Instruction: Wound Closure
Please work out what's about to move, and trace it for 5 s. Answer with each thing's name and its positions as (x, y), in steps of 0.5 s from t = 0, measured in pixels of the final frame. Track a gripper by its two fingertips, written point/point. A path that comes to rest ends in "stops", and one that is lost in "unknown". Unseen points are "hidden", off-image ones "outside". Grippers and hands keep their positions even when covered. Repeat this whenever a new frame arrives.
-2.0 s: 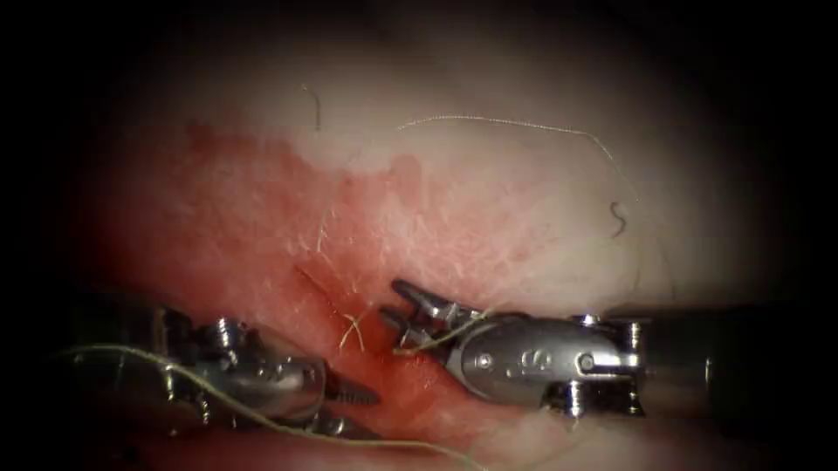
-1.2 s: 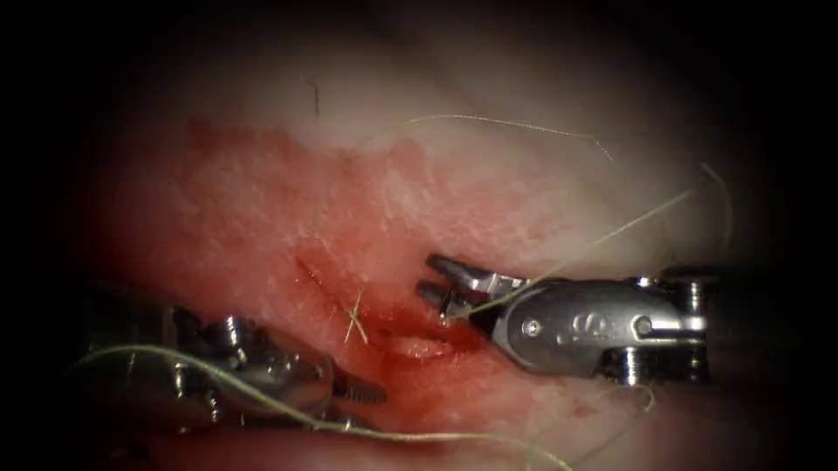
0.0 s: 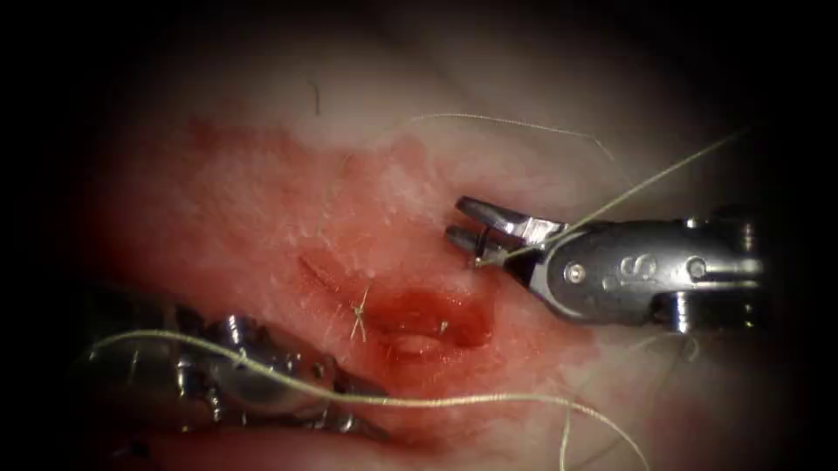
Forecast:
curved suture needle: (465, 281) (448, 304) (432, 327) (448, 311) (452, 304) (455, 294) (453, 290) (437, 315) (402, 417) (385, 278) (382, 207)
pale suture thread: (465, 340) (452, 347) (439, 353) (439, 347) (452, 327) (456, 322) (450, 323) (439, 330) (439, 349) (428, 338) (429, 330)
left gripper: (390, 394)/(389, 437) (390, 391)/(388, 433) (390, 389)/(386, 429) (395, 389)/(389, 436) (428, 353)/(410, 419) (449, 350)/(433, 389) (448, 349)/(438, 379) (422, 375)/(416, 406) (393, 441)/(377, 463) (382, 302)/(372, 329) (378, 239)/(372, 270)
right gripper: (457, 203)/(445, 233) (433, 234)/(426, 258) (410, 266)/(406, 284) (424, 250)/(419, 267) (427, 256)/(422, 271) (431, 253)/(426, 266) (423, 258)/(427, 286) (422, 278)/(435, 330) (462, 306)/(468, 372) (477, 327)/(483, 397) (485, 307)/(488, 385)

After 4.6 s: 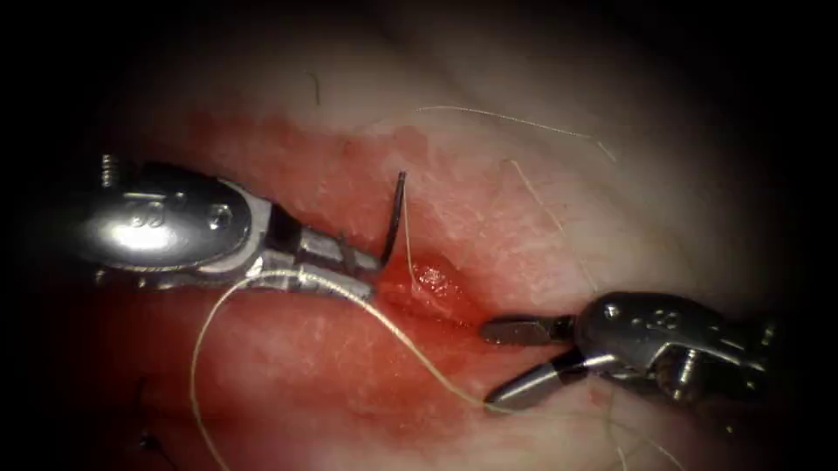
curved suture needle: (382, 238) (382, 200) (382, 162) (389, 147) (403, 178) (408, 186) (402, 192) (459, 239) (471, 307) (475, 301) (479, 301)
pale suture thread: (426, 334) (430, 329) (435, 324) (429, 311) (402, 288) (386, 279) (378, 275) (395, 285) (386, 301) (386, 298) (406, 285)
left gripper: (380, 264)/(372, 293) (378, 233)/(372, 264) (376, 201)/(373, 234) (379, 196)/(377, 230) (389, 244)/(385, 274) (393, 263)/(390, 289) (392, 271)/(390, 296) (412, 247)/(411, 313) (384, 293)/(377, 378) (394, 335)/(392, 349) (448, 302)/(443, 310)
right gripper: (479, 331)/(486, 402) (487, 301)/(489, 381) (494, 271)/(492, 360) (496, 233)/(484, 311) (458, 198)/(440, 234) (411, 181)/(402, 198) (372, 169)/(367, 178) (427, 194)/(422, 203) (444, 230)/(439, 254) (450, 213)/(445, 238) (458, 212)/(449, 241)

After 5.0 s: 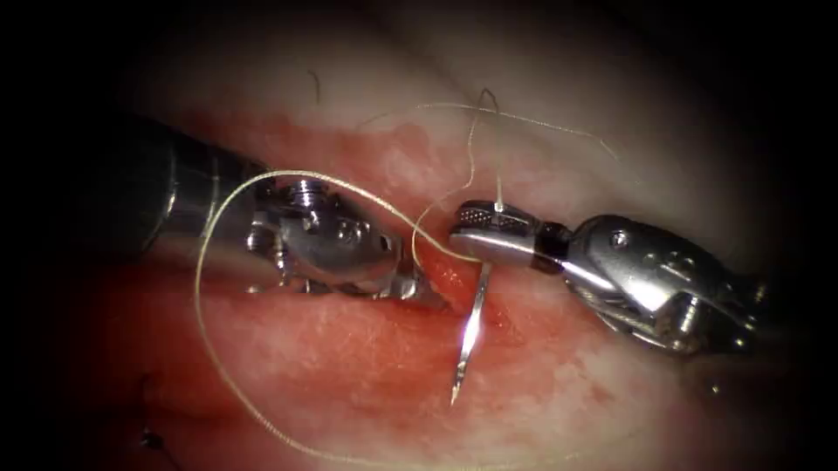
curved suture needle: (479, 301) (486, 297) (493, 260) (480, 238) (456, 252) (452, 263) (453, 273) (452, 276) (451, 274) stops
pale suture thread: (406, 285) (411, 296) (412, 295) (412, 294) (412, 294) (415, 304) (418, 316) (416, 316) (412, 309) (407, 302) (404, 299)
left gripper: (448, 302)/(443, 310) (425, 303)/(416, 311) (424, 305)/(415, 313) (420, 309)/(411, 318) (423, 316)/(414, 326) (426, 355)/(417, 368) (429, 400)/(419, 418) (427, 414)/(418, 434) (422, 407)/(414, 426) (417, 399)/(411, 419) (415, 397)/(409, 415)
right gripper: (458, 212)/(449, 241) (465, 205)/(457, 231) (478, 166)/(469, 191) (468, 149)/(458, 171) (447, 161)/(436, 183) (441, 174)/(431, 197) (439, 188)/(430, 210) (436, 193)/(428, 216) (433, 193)/(424, 217) (429, 192)/(421, 217) (427, 187)/(419, 212)

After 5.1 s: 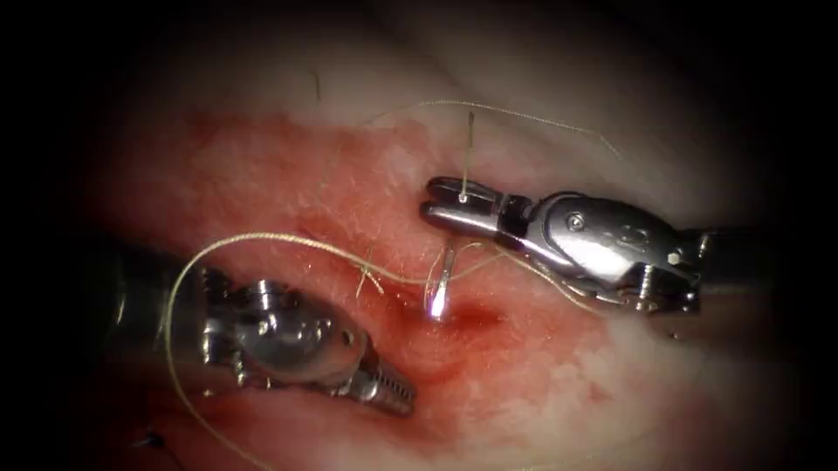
curved suture needle: (446, 268) (437, 268) (432, 281) (433, 281) (431, 299) (430, 308) (431, 300) (430, 294) (429, 288) (418, 309) (406, 330)
left gripper: (415, 396)/(409, 415) (402, 382)/(397, 400) (398, 386)/(393, 402) (399, 390)/(394, 405) (397, 385)/(391, 402) (393, 378)/(387, 396) (410, 366)/(402, 394) (440, 348)/(429, 392) (470, 330)/(456, 390) (452, 349)/(441, 397) (434, 369)/(426, 404)
right gripper: (427, 186)/(419, 211) (414, 194)/(407, 217) (403, 215)/(398, 235) (403, 230)/(398, 245) (399, 255)/(394, 268) (398, 272)/(394, 282) (408, 258)/(407, 275) (420, 238)/(423, 267) (432, 217)/(440, 259) (393, 218)/(396, 253) (353, 219)/(351, 247)

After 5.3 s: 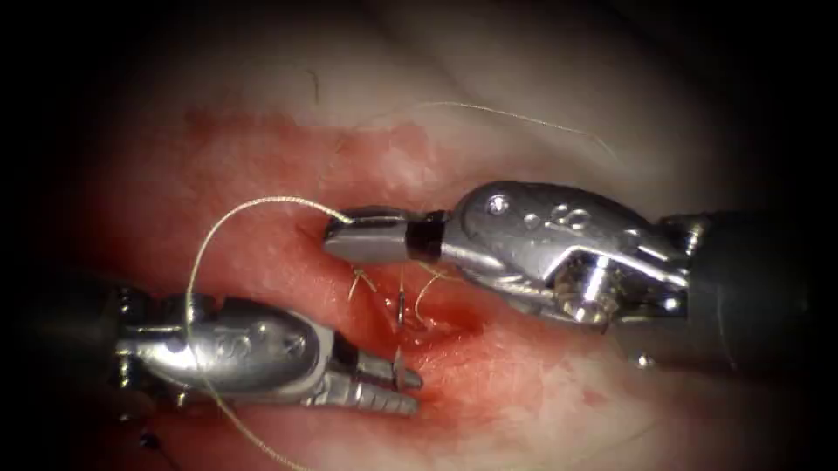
curved suture needle: (399, 343) (360, 307) (320, 271) (326, 156) (312, 89) (276, 67) (263, 63) (246, 57) (216, 39) hidden hidden
pale suture thread: (399, 301) (441, 319) (483, 337) (500, 292) (467, 268) (405, 268) (388, 268) (383, 268) (380, 268) (373, 268) (367, 275)
left gripper: (423, 381)/(418, 408) (380, 324)/(374, 347) (337, 267)/(331, 286) (327, 158)/(318, 187) (289, 92)/(279, 132) (227, 63)/(218, 111) (206, 60)/(195, 106) (192, 51)/(181, 94) (165, 39)/(155, 81) outside outside
right gripper: (330, 220)/(325, 243) (486, 313)/(486, 333) (642, 405)/(647, 423) (700, 306)/(718, 387) (665, 202)/(682, 311) (584, 127)/(591, 230) (440, 167)/(431, 253) (453, 170)/(441, 255) (503, 228)/(495, 313) (449, 152)/(426, 222) (420, 207)/(397, 281)

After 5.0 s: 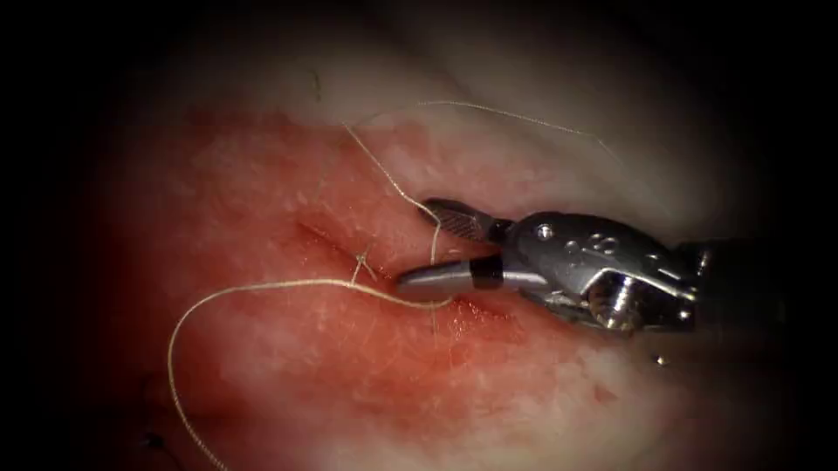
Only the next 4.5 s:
curved suture needle: hidden hidden hidden (183, 46) (180, 47) (175, 51) (169, 58) (164, 63) hidden hidden
pale suture thread: (367, 275) (370, 282) (373, 288) (374, 290) (375, 290) (374, 289) (381, 296) (419, 275) (446, 243) (450, 242)
right gripper: (420, 207)/(397, 281) (415, 263)/(402, 305) (409, 301)/(401, 331) (404, 279)/(386, 358) (417, 294)/(400, 346) (423, 328)/(418, 349) (432, 355)/(427, 372) (511, 349)/(513, 431) (590, 293)/(600, 421) (533, 236)/(529, 306)

